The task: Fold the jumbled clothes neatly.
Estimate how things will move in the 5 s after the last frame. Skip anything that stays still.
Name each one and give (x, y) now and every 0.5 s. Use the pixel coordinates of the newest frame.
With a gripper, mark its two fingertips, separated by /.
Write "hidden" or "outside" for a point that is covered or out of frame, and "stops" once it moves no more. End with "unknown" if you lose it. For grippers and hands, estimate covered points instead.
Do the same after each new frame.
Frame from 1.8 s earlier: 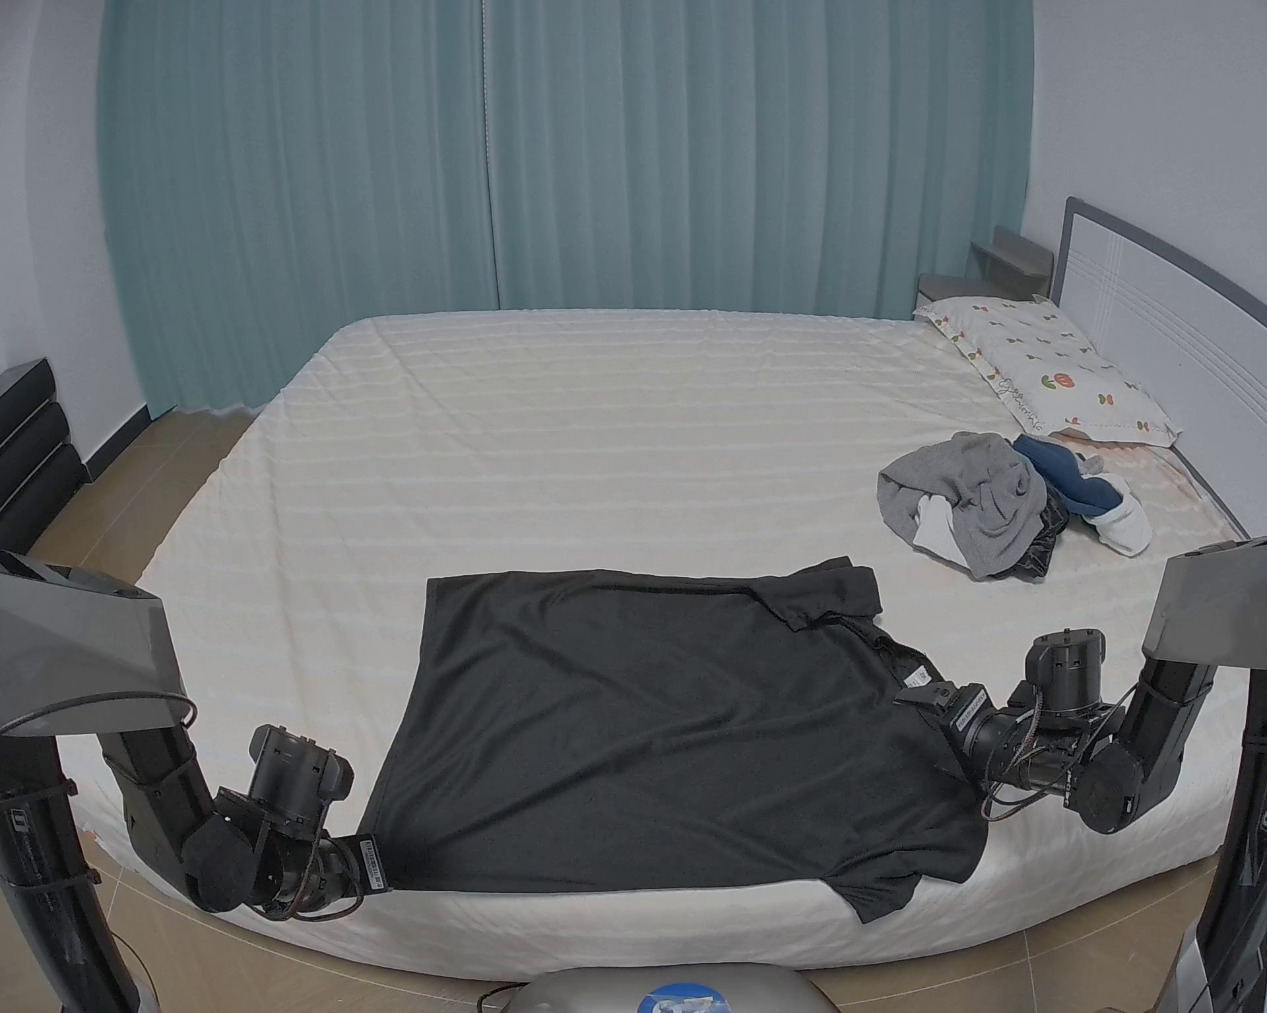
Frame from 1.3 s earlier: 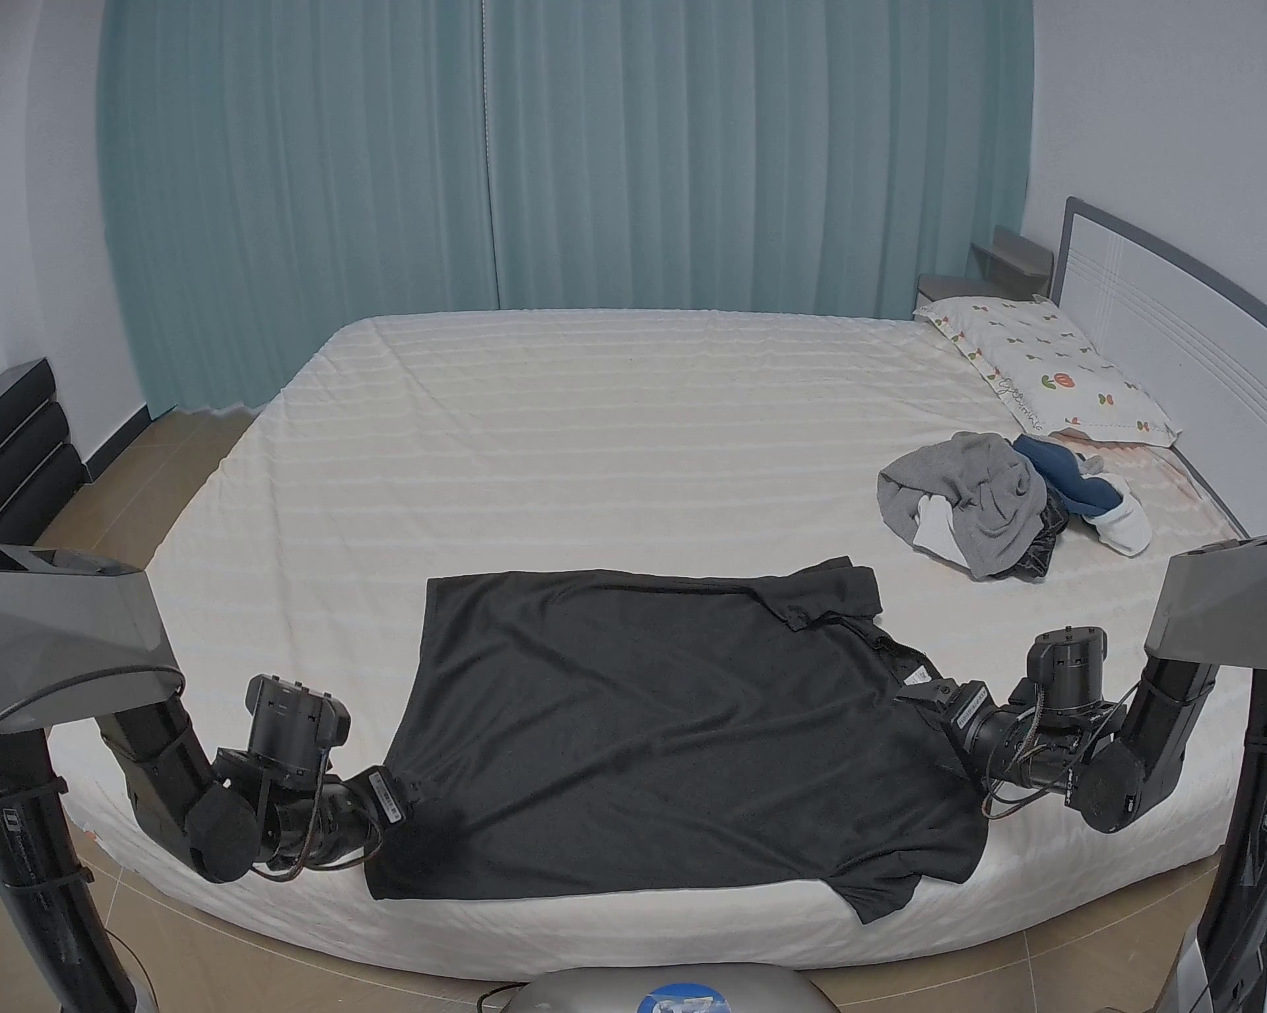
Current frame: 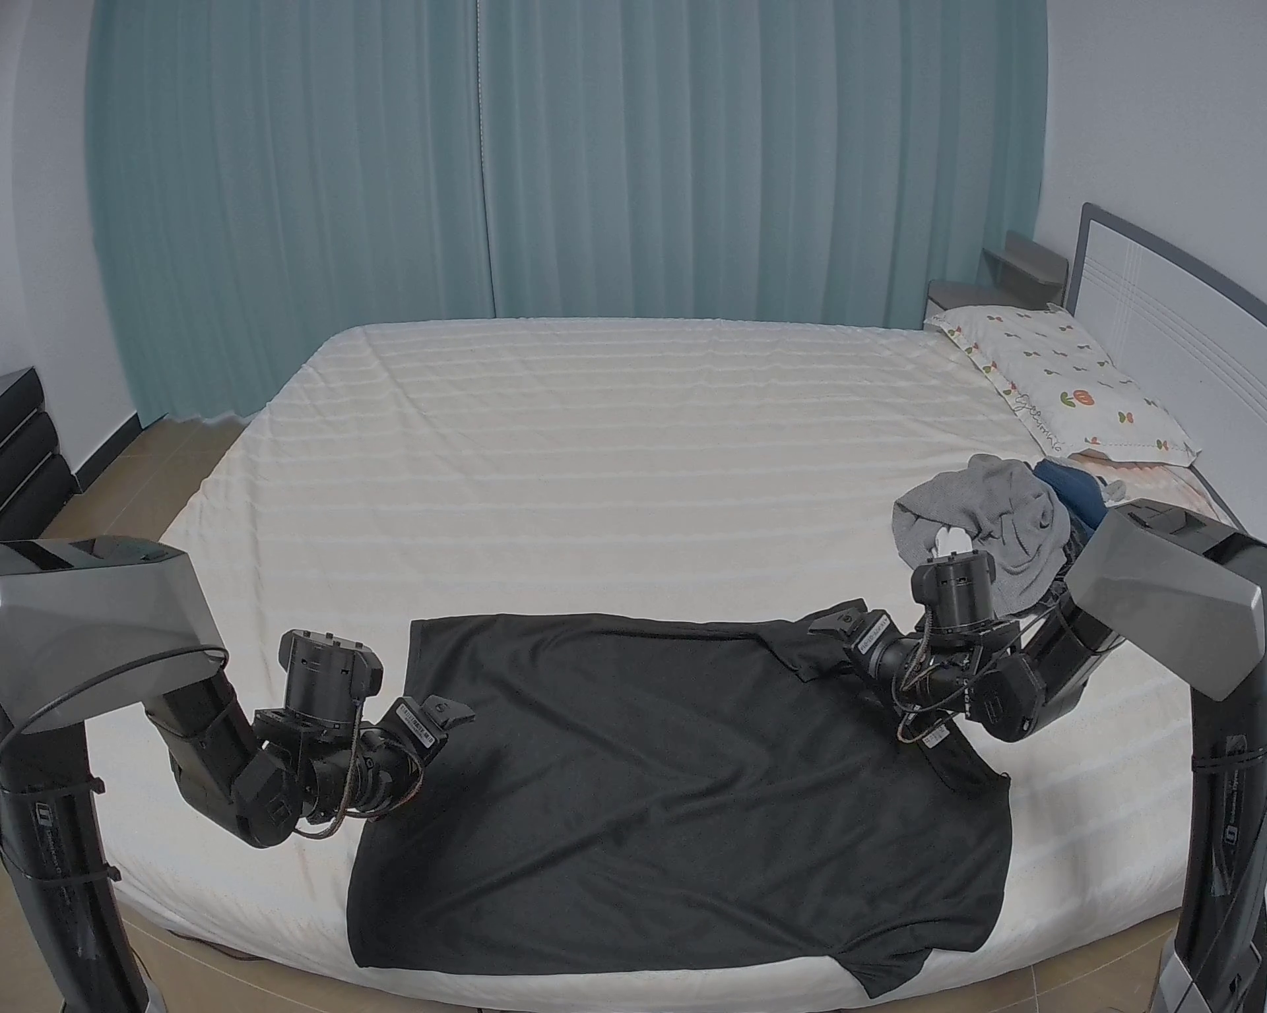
robot's right gripper: (818, 620)/(864, 684) (797, 607)/(845, 668) (822, 623)/(825, 626) (829, 540)/(831, 543) (797, 508)/(828, 540) (822, 502)/(870, 551) (846, 598)/(909, 625) (843, 631)/(909, 642) (895, 624)/(899, 625) (929, 624)/(933, 625) (901, 570)/(960, 597)

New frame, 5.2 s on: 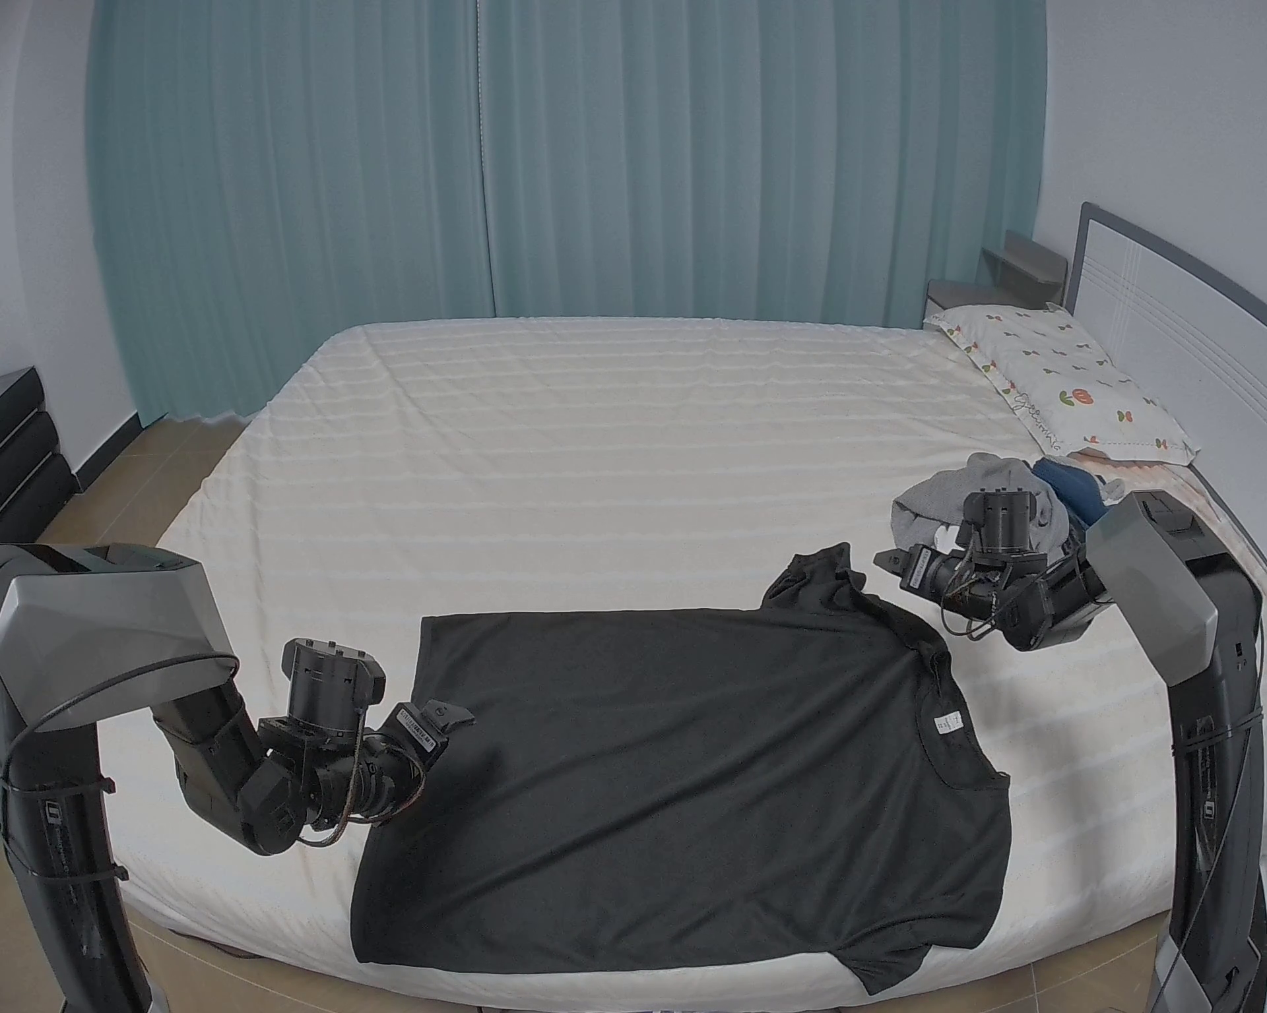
robot's left gripper: (417, 784)/(469, 717) (417, 784)/(469, 717) (417, 784)/(469, 717) (417, 784)/(469, 717) (412, 760)/(459, 689) (406, 635)/(450, 563) (429, 609)/(474, 549) (434, 636)/(479, 579) (443, 606)/(445, 603) (410, 592)/(412, 589) (396, 593)/(398, 589)
robot's right gripper: (883, 551)/(943, 579) (833, 557)/(893, 580) (882, 561)/(885, 563) (886, 560)/(905, 572) (883, 523)/(932, 568) (893, 542)/(944, 590) (896, 549)/(945, 599) (892, 552)/(941, 601) (889, 558)/(938, 606) (880, 559)/(931, 602) (861, 558)/(917, 590)

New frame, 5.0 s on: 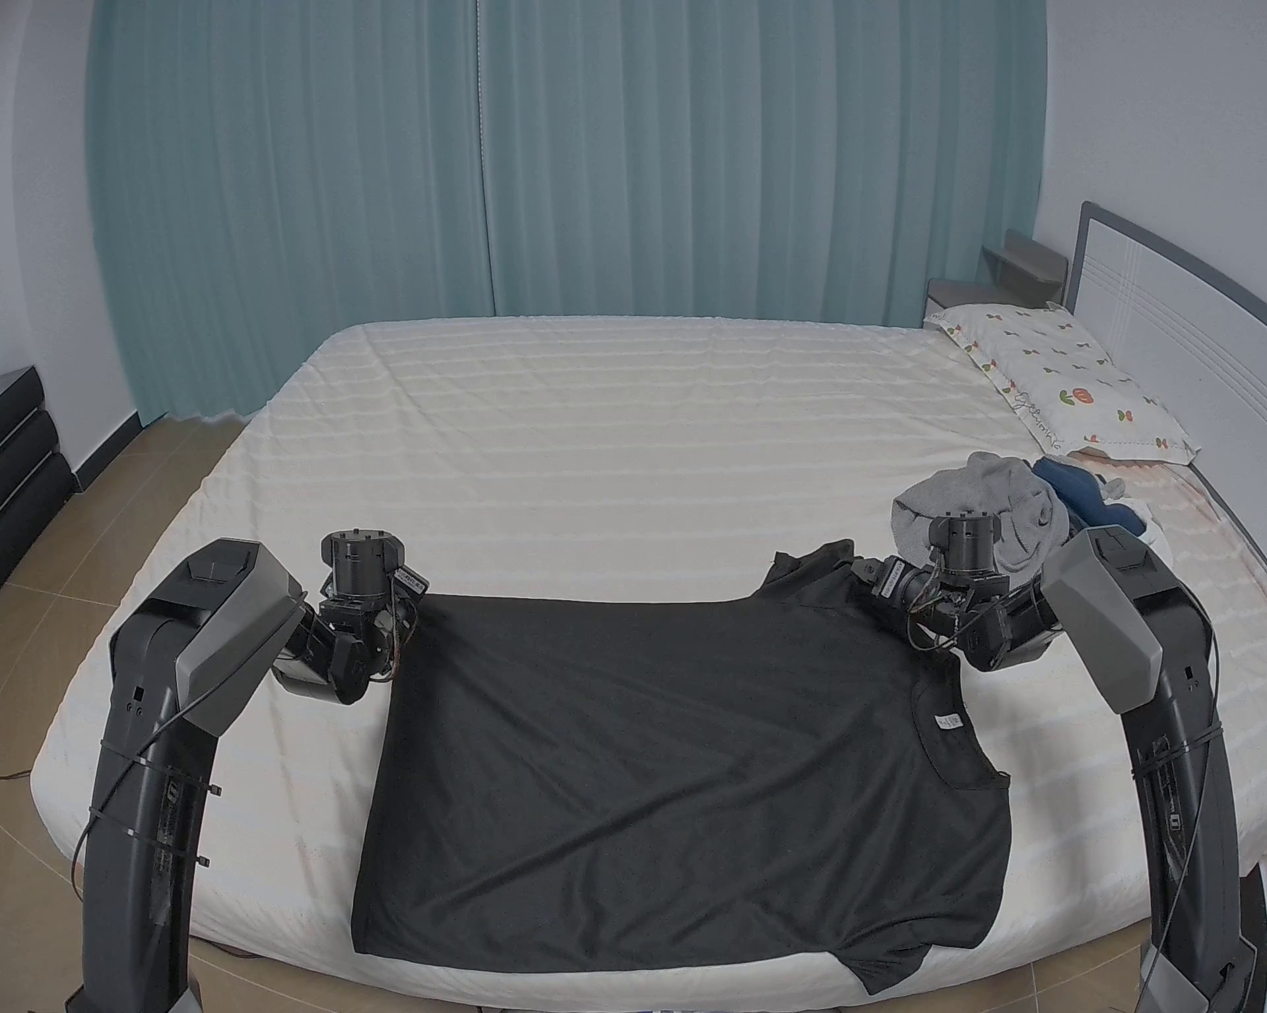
black t-shirt: (685, 776) (685, 771) (685, 766) (685, 761) (682, 768) (681, 772) (681, 763) (681, 722) (681, 691) stops
robot's left gripper: (396, 593)/(398, 589) (397, 596)/(399, 592) (397, 594)/(399, 591) (398, 586)/(399, 583) (389, 610)/(419, 559) (380, 622)/(418, 558) (373, 676)/(414, 607) (380, 780)/(427, 710) (370, 817)/(432, 764) (376, 837)/(443, 789) (398, 814)/(415, 803)
robot's right gripper: (861, 558)/(917, 590) (883, 554)/(886, 556) (897, 534)/(900, 536) (895, 514)/(898, 516) (866, 526)/(914, 555) (891, 564)/(942, 603) (929, 636)/(978, 686) (944, 744)/(991, 793) (943, 761)/(991, 808) stops

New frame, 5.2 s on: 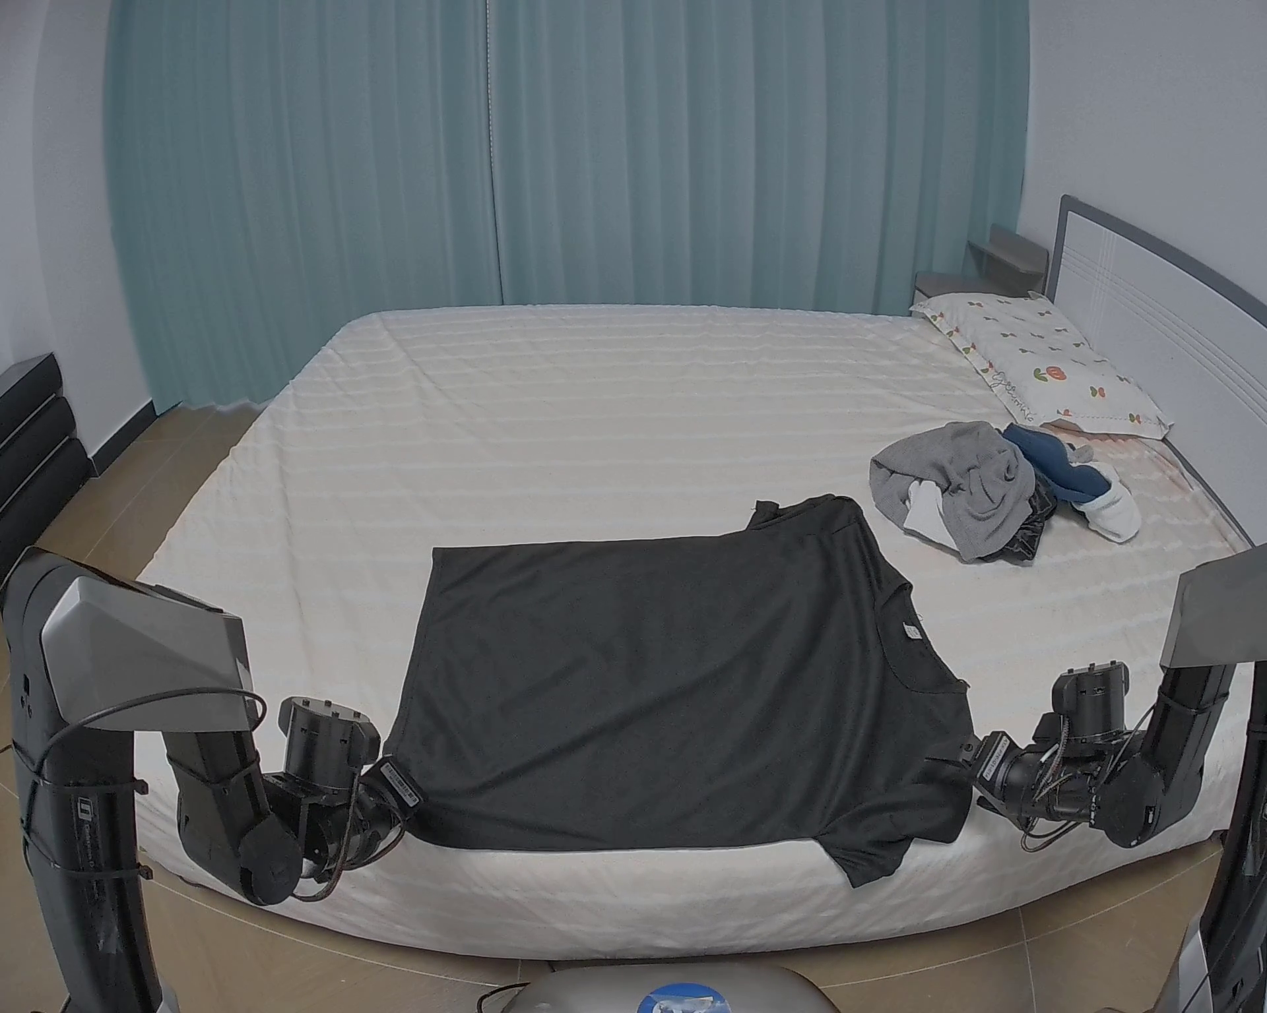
robot's left gripper: (401, 795)/(405, 792) (391, 757)/(393, 753) (385, 737)/(388, 733) (386, 740)/(389, 735) (386, 741)/(389, 737) (386, 742)/(388, 738) (376, 775)/(379, 772) (363, 830)/(367, 828) (336, 851)/(410, 819) (352, 790)/(413, 739) (365, 801)/(426, 752)
robot's right gripper: (934, 745)/(982, 791) (956, 713)/(959, 716) (937, 668)/(941, 671) (926, 644)/(967, 692) (908, 733)/(957, 768) (900, 762)/(921, 774) (971, 810)/(974, 812) (989, 859)/(992, 860) (966, 829)/(1020, 844) (964, 745)/(1015, 770) (944, 720)/(989, 750)

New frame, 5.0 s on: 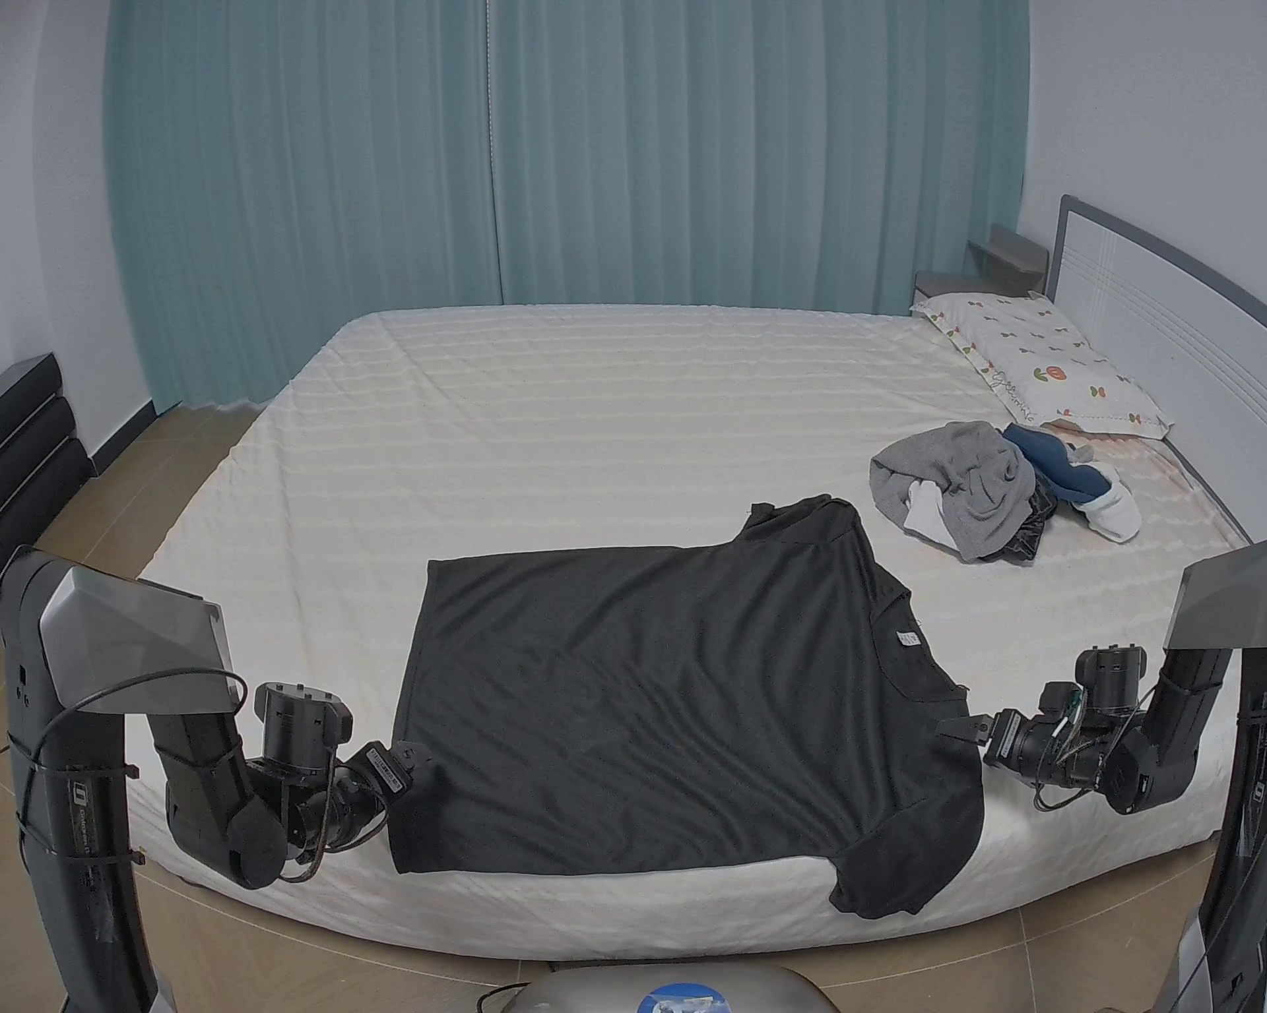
robot's left gripper: (365, 801)/(426, 752) (362, 810)/(423, 762) (362, 815)/(424, 766) (362, 817)/(424, 769) (362, 815)/(423, 765) (367, 800)/(423, 745) (372, 794)/(425, 735) (374, 795)/(427, 736) (374, 795)/(427, 736) (374, 798)/(427, 740) (379, 823)/(442, 778)
robot's right gripper: (944, 720)/(989, 750) (973, 740)/(976, 742) (991, 751)/(994, 753) (1004, 763)/(1007, 765) (982, 700)/(1024, 738) (956, 586)/(995, 633) (900, 570)/(941, 616) (917, 589)/(921, 593) (934, 575)/(937, 578) (923, 558)/(962, 603) (956, 592)/(996, 641)

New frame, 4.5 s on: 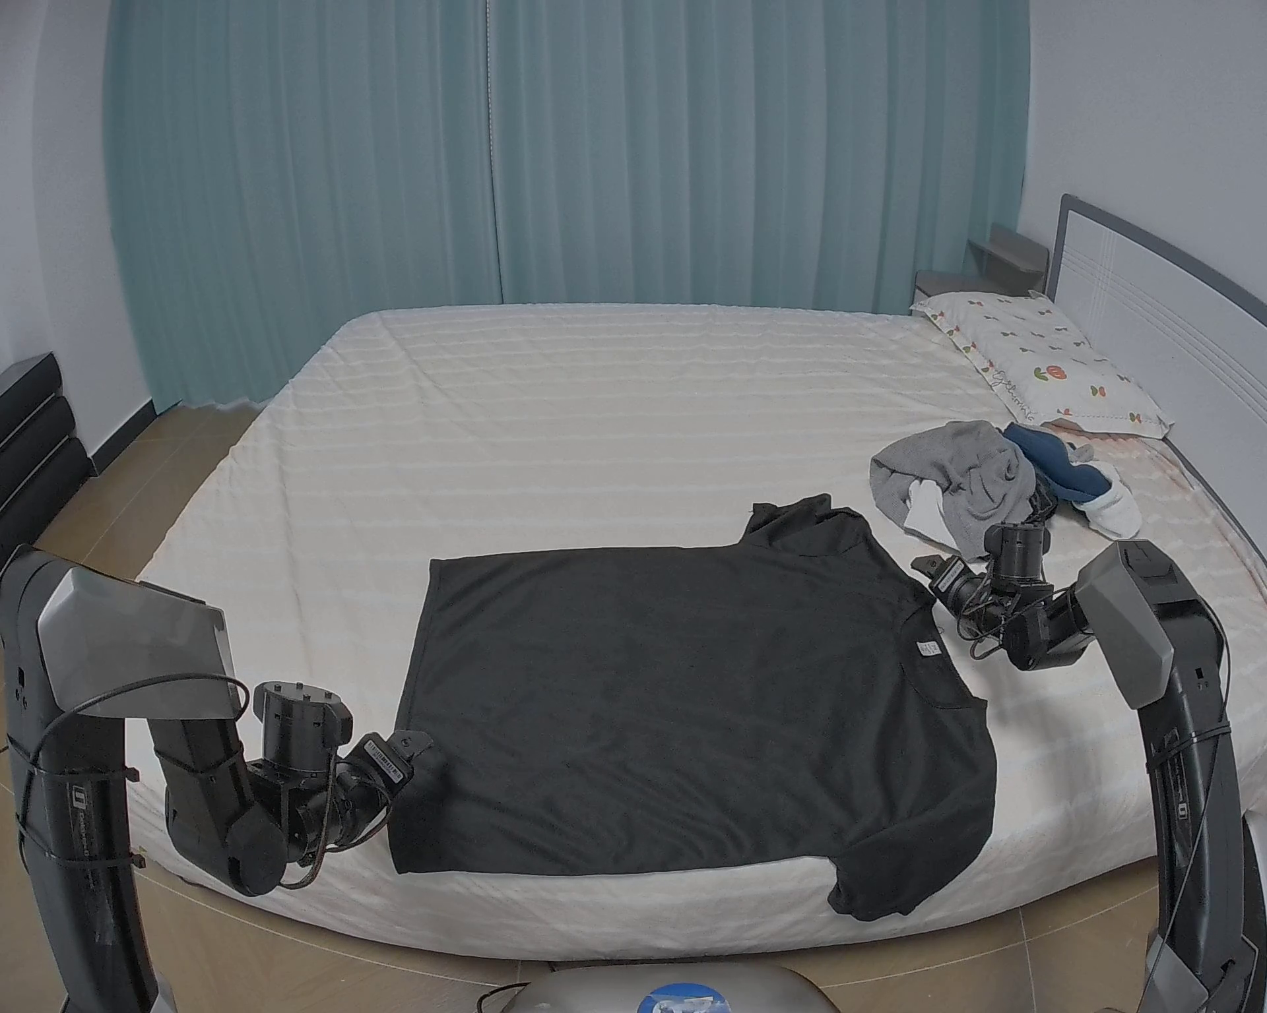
robot's left gripper: (374, 798)/(427, 740) (379, 823)/(442, 778) (383, 854)/(451, 821) (386, 869)/(460, 853) (390, 859)/(468, 859) (403, 849)/(478, 850) (403, 855)/(474, 854) (400, 848)/(471, 849) (405, 848)/(475, 852) (423, 855)/(427, 855) (408, 836)/(412, 835)
robot's right gripper: (923, 558)/(962, 603) (956, 592)/(996, 641) (979, 658)/(1016, 708) (967, 701)/(1003, 747) (962, 710)/(998, 754) stops

